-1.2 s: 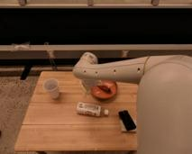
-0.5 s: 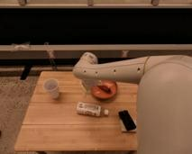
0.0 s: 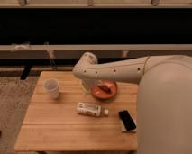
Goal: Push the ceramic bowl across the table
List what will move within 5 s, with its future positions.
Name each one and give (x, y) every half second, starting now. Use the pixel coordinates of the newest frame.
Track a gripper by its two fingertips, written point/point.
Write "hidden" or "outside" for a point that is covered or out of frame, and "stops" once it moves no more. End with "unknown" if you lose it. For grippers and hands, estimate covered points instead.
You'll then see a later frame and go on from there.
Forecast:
orange ceramic bowl: (104, 89) (104, 89) (104, 89) (104, 89) (103, 88) (104, 88) (102, 88) (96, 88) (91, 87) (86, 89) (84, 89)
dark wrapped snack bar: (104, 88) (104, 88) (104, 88) (104, 88) (104, 88) (104, 88) (102, 88) (97, 87) (92, 87) (86, 88) (84, 89)
robot's right gripper: (85, 96)/(100, 84) (85, 96)/(100, 84) (85, 96)/(100, 84) (84, 94)/(99, 83) (81, 95)/(95, 85) (81, 97)/(96, 89) (81, 98)/(96, 91) (72, 99)/(87, 91) (65, 101)/(79, 92) (60, 104)/(74, 94) (59, 110)/(73, 99)

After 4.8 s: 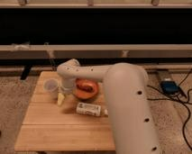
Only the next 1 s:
dark wrapped snack bar: (85, 88) (81, 90) (81, 90)
robot's right gripper: (60, 107)/(73, 96) (60, 109)/(74, 97) (69, 98)/(82, 85)

